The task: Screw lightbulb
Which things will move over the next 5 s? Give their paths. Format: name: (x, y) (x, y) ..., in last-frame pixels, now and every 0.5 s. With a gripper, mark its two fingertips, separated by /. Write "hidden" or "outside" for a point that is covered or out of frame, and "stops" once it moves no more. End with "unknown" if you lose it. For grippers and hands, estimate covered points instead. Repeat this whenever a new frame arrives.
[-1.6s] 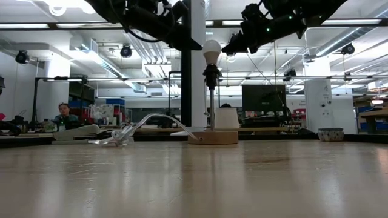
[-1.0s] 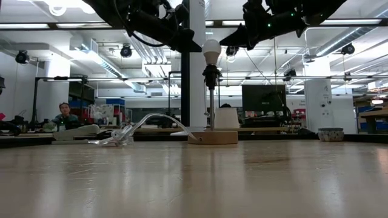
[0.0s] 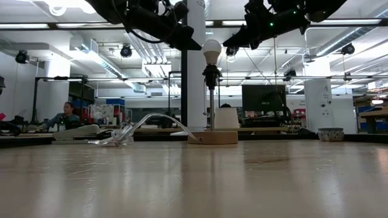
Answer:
robot's left gripper: (200, 49)/(200, 49) (204, 44)/(204, 44) (197, 47)/(197, 47) (203, 44)/(203, 44) (205, 38)/(205, 38) (201, 49)/(201, 49) (202, 46)/(202, 46) (203, 49)/(203, 49) (204, 41)/(204, 41) (197, 49)/(197, 49) (202, 59)/(202, 59)
robot's right gripper: (225, 43)/(225, 43) (223, 46)/(223, 46) (226, 39)/(226, 39) (224, 45)/(224, 45) (224, 45)/(224, 45) (225, 44)/(225, 44) (224, 46)/(224, 46) (222, 47)/(222, 47) (224, 48)/(224, 48) (230, 53)/(230, 53) (219, 60)/(220, 61)

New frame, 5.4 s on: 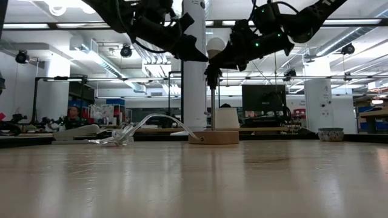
white light bulb: (215, 51) (216, 48) (236, 48) (241, 79) (229, 74) (226, 71) (223, 71) (203, 80) (138, 111) (123, 119) (127, 120)
robot's left gripper: (206, 60)/(206, 60) (207, 57)/(207, 57) (194, 53)/(194, 53) (206, 55)/(206, 55) (208, 68)/(210, 62) (216, 71)/(223, 64) (226, 73)/(235, 65) (216, 83)/(222, 76) (143, 114)/(146, 113) (123, 127)/(128, 129) (130, 124)/(135, 126)
robot's right gripper: (211, 60)/(214, 64) (210, 56)/(212, 59) (230, 54)/(231, 56) (243, 86)/(242, 89) (231, 87)/(230, 87) (228, 83)/(227, 83) (227, 83)/(226, 82) (234, 85)/(232, 85) (241, 86)/(238, 86) stops

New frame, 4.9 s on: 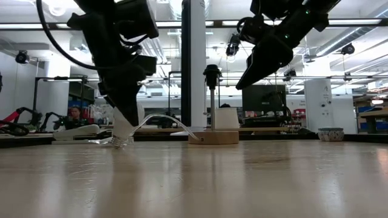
white light bulb: (127, 120) (126, 119) (128, 119) (131, 119) (133, 119) (134, 119) (117, 126) (110, 129) (86, 134) (79, 135) (87, 135)
robot's left gripper: (129, 124)/(134, 127) (130, 123)/(136, 120) (135, 123)/(142, 120) (138, 124)/(145, 121) (138, 124)/(145, 121) (137, 124)/(145, 121) (136, 125)/(146, 121) (138, 121)/(148, 118) (116, 137)/(124, 134) (149, 101)/(154, 94) (147, 34)/(150, 25)
robot's right gripper: (240, 86)/(238, 86) (239, 85)/(237, 86) (238, 84)/(236, 85) (238, 84)/(236, 84) (238, 84)/(236, 85) (238, 84)/(236, 85) (238, 84)/(236, 84) (238, 84)/(236, 84) (238, 84)/(236, 85) (238, 77)/(236, 79) (276, 19)/(270, 25)

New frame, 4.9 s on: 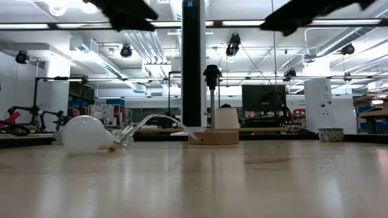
white light bulb: (87, 135) (89, 135) (85, 135) (80, 135) (91, 135) (99, 135) (81, 135) (79, 135) (92, 135) (93, 135) (84, 135)
robot's left gripper: (157, 28)/(159, 18) (124, 53)/(125, 46) (112, 56)/(114, 49) (101, 65)/(106, 60) (74, 77)/(90, 75) (58, 69)/(77, 69) (82, 56)/(96, 56) (64, 64)/(82, 67) (73, 80)/(89, 82) stops
robot's right gripper: (263, 23)/(258, 29) outside outside/(312, 1) (314, 20)/(304, 27) (311, 26)/(302, 32) (311, 21)/(303, 27) (311, 21)/(303, 27) (310, 22)/(302, 28) (308, 23)/(301, 29) stops

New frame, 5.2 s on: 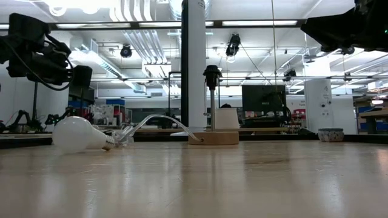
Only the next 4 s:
white light bulb: (79, 135) (87, 135) (95, 135) (88, 135) (84, 135) (86, 135) (94, 135) (84, 135) (82, 135)

